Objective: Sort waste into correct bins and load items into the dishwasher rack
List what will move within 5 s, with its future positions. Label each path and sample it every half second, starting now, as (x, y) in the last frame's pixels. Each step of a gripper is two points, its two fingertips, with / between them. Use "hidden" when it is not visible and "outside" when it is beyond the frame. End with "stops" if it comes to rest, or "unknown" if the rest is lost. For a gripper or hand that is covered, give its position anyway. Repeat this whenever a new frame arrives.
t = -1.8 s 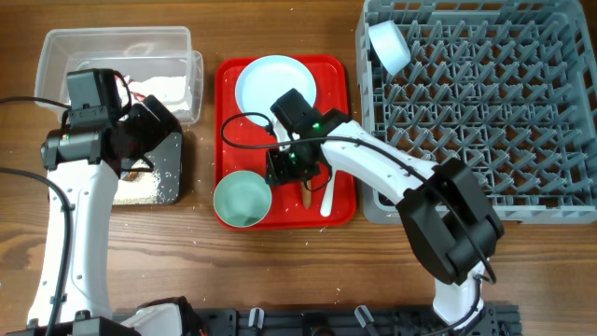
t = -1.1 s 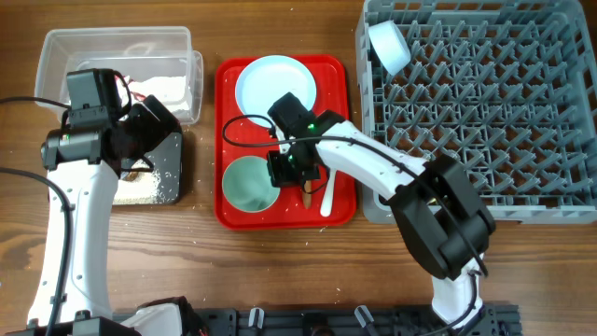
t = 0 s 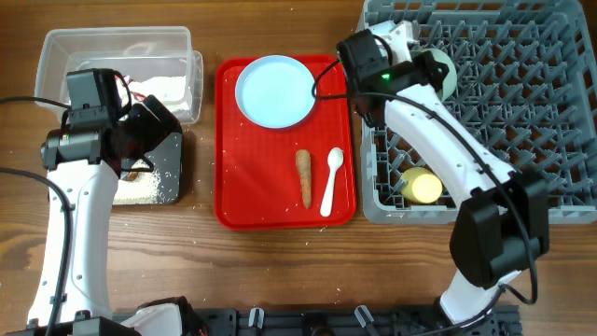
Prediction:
green bowl: (437, 75) (417, 89) (398, 114) hidden (395, 129) stops
light blue plate: (275, 91) (275, 91) (275, 91) (275, 91) (275, 91) (269, 100) (290, 63) (441, 11) (451, 45) (445, 58) (446, 60)
robot's right gripper: (445, 69)/(446, 68) (422, 78)/(422, 77) (375, 110)/(395, 88) (316, 102)/(352, 78) (290, 80)/(312, 77) (305, 101)/(318, 105) (309, 108)/(310, 108) outside (487, 32)/(488, 32) (432, 55)/(479, 32) (383, 73)/(434, 58)

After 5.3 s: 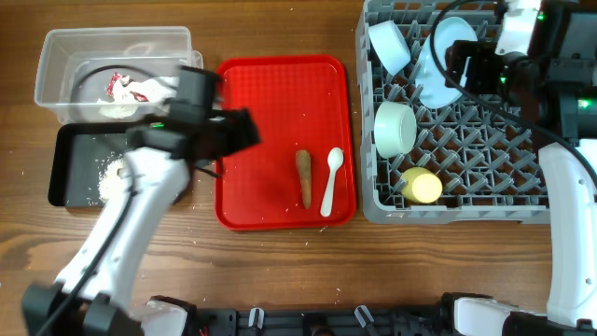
carrot: (304, 177) (304, 177) (267, 163) (200, 158) (149, 163) stops
robot's left gripper: (222, 146)/(260, 132) (284, 170)/(316, 175) (297, 170)/(299, 171) (172, 148)/(175, 145) (145, 179)/(147, 172) (111, 166)/(130, 122) (105, 162)/(123, 116) stops
robot's right gripper: (448, 54)/(504, 56) (446, 63)/(500, 67) (444, 64)/(498, 68) (444, 63)/(498, 67) (445, 61)/(498, 65) (352, 102)/(395, 93) (314, 176)/(341, 171) (317, 171)/(343, 166) (324, 163)/(337, 161) (324, 154)/(339, 151) (328, 161)/(334, 160)

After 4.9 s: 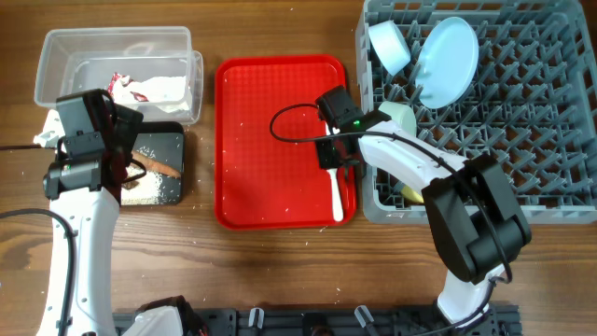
white spoon: (334, 186) (352, 190) (368, 150) (450, 118) (456, 136) (459, 140) stops
robot's right gripper: (326, 159)/(335, 157) (331, 162)/(332, 162) (323, 118)/(324, 118) (474, 72)/(474, 73) (484, 86)/(501, 131) (431, 87)/(485, 97) (411, 95)/(466, 101) (431, 71)/(487, 79) (409, 173)/(459, 165) (418, 174)/(469, 166) (420, 173)/(471, 167)

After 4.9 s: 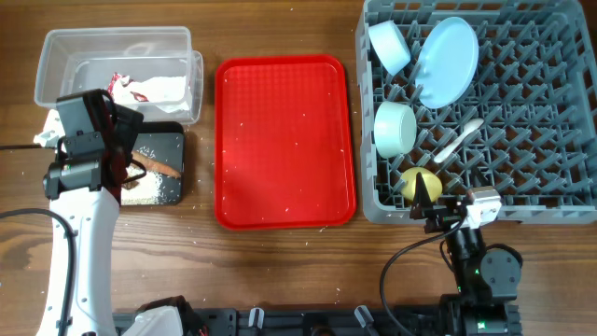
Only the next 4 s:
robot's left gripper: (105, 163)/(123, 117) (101, 168)/(120, 121) (128, 157)/(176, 145) (151, 174)/(199, 173) (153, 179)/(200, 176) stops

